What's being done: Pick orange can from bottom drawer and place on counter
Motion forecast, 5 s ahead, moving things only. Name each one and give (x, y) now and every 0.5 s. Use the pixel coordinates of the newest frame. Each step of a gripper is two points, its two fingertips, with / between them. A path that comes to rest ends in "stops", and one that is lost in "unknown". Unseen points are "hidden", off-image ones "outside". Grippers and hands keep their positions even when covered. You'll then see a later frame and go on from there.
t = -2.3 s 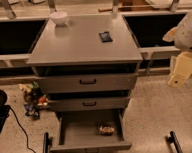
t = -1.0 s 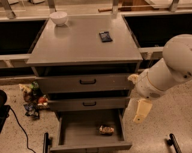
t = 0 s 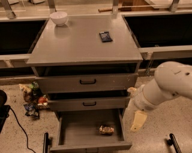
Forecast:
robot gripper: (128, 90)/(132, 130) (127, 97)/(131, 135) (125, 104)/(128, 138) (125, 105)/(127, 139) (124, 108)/(125, 140) (121, 112)/(123, 140) (118, 113)/(119, 140) (116, 113)/(118, 140) (113, 114)/(115, 139) (110, 115)/(111, 139) (107, 116)/(108, 139)

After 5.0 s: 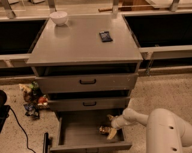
orange can: (107, 130) (107, 130) (107, 130) (106, 129) (107, 127) (111, 125) (112, 125) (110, 123) (109, 121) (109, 120) (109, 119)
robot gripper: (107, 116)/(108, 139) (107, 116)/(107, 138) (106, 118)/(106, 137) (105, 121)/(105, 135) (107, 122)/(107, 131) (110, 120)/(111, 131) (112, 120)/(112, 131) (109, 117)/(111, 129) (108, 115)/(111, 127) (107, 114)/(110, 126) (107, 113)/(111, 125)

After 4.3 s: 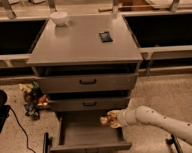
orange can: (109, 120) (109, 120) (111, 115) (112, 110) (113, 105) (113, 96) (112, 79) (113, 76) (116, 66) (115, 52) (113, 47)
robot gripper: (107, 114)/(110, 126) (107, 113)/(111, 125) (109, 109)/(113, 121) (111, 103)/(116, 115) (111, 98)/(117, 110) (111, 89)/(117, 100) (109, 71)/(118, 82) (110, 68)/(118, 79) (111, 59)/(120, 68) (110, 45)/(120, 53) (108, 41)/(118, 47)

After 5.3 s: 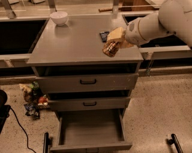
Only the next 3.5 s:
orange can: (112, 46) (109, 43) (105, 40) (102, 38) (101, 38) (100, 40) stops
robot gripper: (107, 40)/(117, 47) (103, 39)/(112, 41) (100, 37)/(107, 36) (97, 36)/(104, 33) (96, 37)/(103, 33) (94, 39)/(101, 34) stops

